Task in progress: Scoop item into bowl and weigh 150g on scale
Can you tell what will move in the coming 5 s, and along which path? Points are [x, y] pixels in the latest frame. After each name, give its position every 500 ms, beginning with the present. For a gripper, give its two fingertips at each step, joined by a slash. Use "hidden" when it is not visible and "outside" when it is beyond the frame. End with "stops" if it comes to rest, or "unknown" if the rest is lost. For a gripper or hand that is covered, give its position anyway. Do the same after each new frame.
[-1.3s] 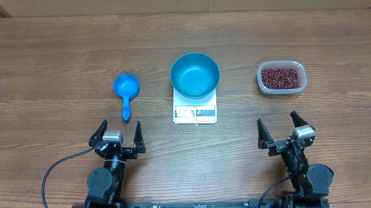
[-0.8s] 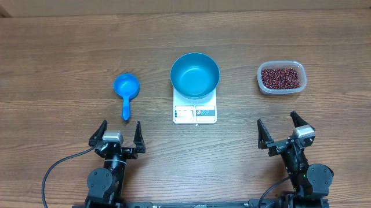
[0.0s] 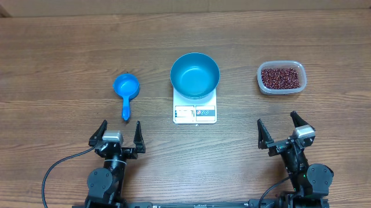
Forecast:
robot's left gripper: [107, 121]/[138, 122] [99, 132]/[131, 131] [96, 120]/[132, 115] [117, 93]/[128, 91] [106, 96]/[130, 93] [109, 102]/[136, 99] [118, 102]/[135, 100] [119, 102]/[135, 101] [123, 104]/[134, 103] [128, 105]/[139, 102] [126, 102]/[135, 99]

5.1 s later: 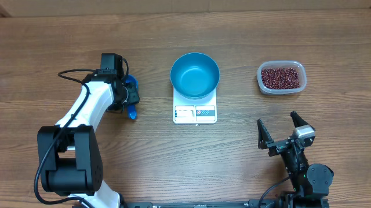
blue measuring scoop: [127, 94] [127, 94] [127, 95] [128, 87] [130, 67] [138, 59] [143, 57] [144, 56] [152, 54] [165, 54] [180, 55]
robot's left gripper: [126, 102]/[135, 99] [126, 105]/[135, 101] [127, 103]/[132, 101] [130, 100]/[133, 99] [134, 74]/[136, 71] [143, 67]/[144, 64] [146, 66]/[146, 63] [146, 65]/[146, 62] [153, 65]/[153, 61] [175, 60]/[176, 56] [183, 63]/[183, 59]
robot's right gripper: [261, 120]/[291, 112] [261, 120]/[291, 112] [261, 120]/[291, 112] [261, 120]/[291, 112] [261, 120]/[291, 112] [261, 120]/[291, 112] [262, 119]/[293, 111] [283, 92]/[315, 92] [272, 59]/[291, 60] [246, 48]/[263, 53] [198, 62]/[214, 65]

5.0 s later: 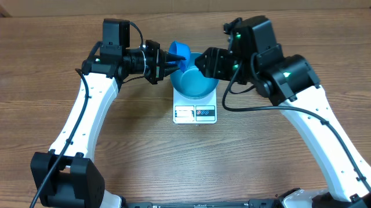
blue measuring scoop: [180, 55] [180, 56] [180, 57] [180, 57] [180, 57] [180, 57] [180, 60] [190, 59] [238, 46] [297, 55] [296, 75]
robot's left gripper: [183, 63]/[183, 59] [183, 63]/[183, 59] [184, 63]/[184, 59] [186, 64]/[186, 60] [186, 64]/[186, 60] [185, 64]/[186, 60] [186, 64]/[186, 60] [187, 61]/[192, 44] [174, 48]/[184, 34] [162, 56]/[177, 45] [145, 70]/[167, 59]
robot's right gripper: [198, 62]/[214, 65] [188, 59]/[204, 63] [181, 67]/[194, 70] [183, 66]/[193, 68] [183, 66]/[191, 68] [182, 66]/[187, 67] [185, 66]/[185, 66] [195, 65]/[195, 65] [254, 53]/[254, 53] [306, 61]/[306, 61] [300, 76]/[300, 76]

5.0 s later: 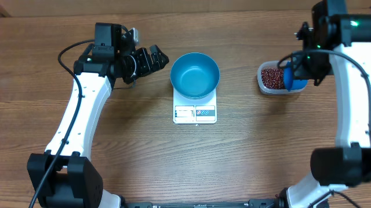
blue measuring scoop: [296, 75] [294, 74] [291, 73] stops
robot's left gripper: [145, 70]/[167, 59] [141, 71]/[164, 61] [141, 72]/[164, 61] [140, 72]/[163, 61] [140, 72]/[163, 61] [140, 72]/[163, 62] [140, 72]/[163, 62] [140, 72]/[163, 62] [140, 72]/[163, 62] [151, 66]/[151, 65] [160, 79]/[160, 79]
robot's right gripper: [300, 76]/[300, 76] [297, 74]/[297, 74] [293, 72]/[293, 72] [290, 73]/[290, 73] [289, 72]/[289, 72] [284, 77]/[287, 76] [285, 73]/[288, 72] [284, 71]/[287, 70] [285, 70]/[285, 70] stops

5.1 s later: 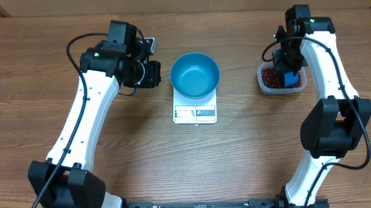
robot's left gripper: [161, 79]/[161, 79] [194, 92]/[194, 92] [206, 109]/[206, 109] [203, 110]/[203, 110] [203, 111]/[203, 111] [201, 111]/[201, 111] stops

